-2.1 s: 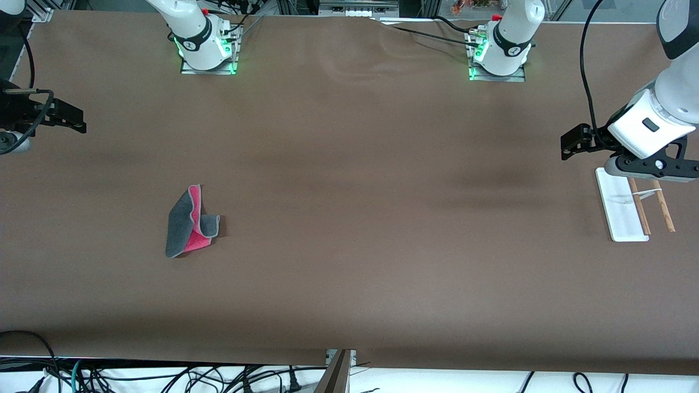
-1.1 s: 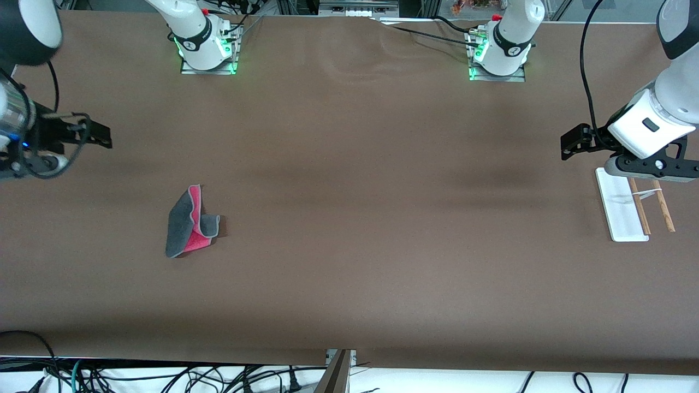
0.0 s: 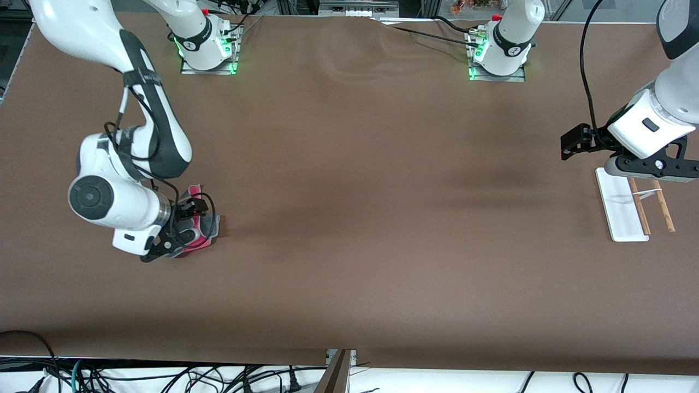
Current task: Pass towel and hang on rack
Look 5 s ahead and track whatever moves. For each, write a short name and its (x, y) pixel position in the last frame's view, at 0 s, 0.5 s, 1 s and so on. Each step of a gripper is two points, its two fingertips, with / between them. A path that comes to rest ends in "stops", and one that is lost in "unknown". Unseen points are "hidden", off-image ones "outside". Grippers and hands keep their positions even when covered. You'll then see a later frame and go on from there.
pink and grey towel: (191, 224) (191, 224) (191, 224) (191, 224) (191, 224) (191, 224) (201, 225) (226, 230) (273, 204) (323, 180) (353, 178)
robot's left gripper: (564, 155)/(609, 160) (564, 155)/(609, 160) (564, 155)/(609, 160) (564, 154)/(608, 158) (564, 154)/(608, 158) (564, 154)/(608, 158) (563, 154)/(607, 158) (563, 153)/(607, 158) (561, 151)/(605, 156) (553, 151)/(595, 156) (518, 148)/(553, 159)
robot's right gripper: (169, 228)/(200, 213) (186, 238)/(212, 219) (194, 242)/(216, 221) (197, 239)/(213, 223) (203, 233)/(208, 228) (205, 230)/(206, 230) (209, 230)/(209, 229) (212, 217)/(212, 216) (262, 186)/(262, 186) (306, 161)/(306, 160) (350, 152)/(350, 152)

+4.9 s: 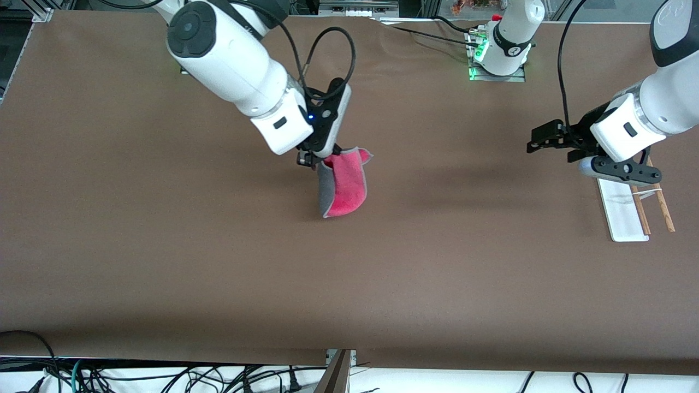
pink and grey towel: (344, 181) (377, 171) (383, 170) (385, 174) (388, 171) (387, 173) (420, 176) (480, 182) (540, 187) (582, 189) (612, 190)
robot's left gripper: (529, 148)/(566, 157) (481, 139)/(507, 166) (442, 148)/(453, 185) (400, 147)/(408, 184) (392, 161)/(394, 172) (395, 166)/(395, 167) (395, 167)/(395, 167) (425, 170)/(425, 171) (547, 175)/(547, 176) (634, 185)/(634, 186) (676, 187)/(677, 187)
robot's right gripper: (336, 153)/(337, 153) (371, 150)/(372, 149) (378, 148)/(379, 148) (382, 149)/(382, 148) (384, 148)/(384, 147) (383, 149)/(383, 148) (375, 162)/(381, 145) (336, 186)/(353, 148) (266, 211)/(289, 174) (180, 233)/(211, 202) (68, 221)/(113, 198)

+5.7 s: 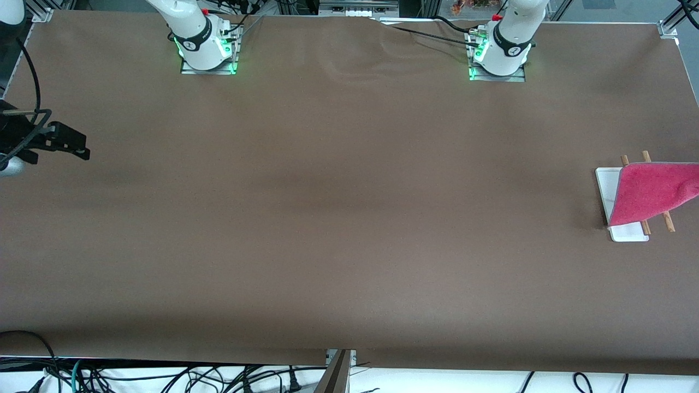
robot's left gripper: outside outside (698, 192)/outside (692, 182)/outside (695, 180)/outside outside outside (644, 176)/(679, 200) (590, 159)/(632, 168) (587, 137)/(630, 138) (584, 141)/(626, 140)
robot's right gripper: (39, 158)/(87, 155) (51, 131)/(97, 128) (55, 128)/(99, 126) (56, 128)/(100, 128) (56, 131)/(100, 131) stops

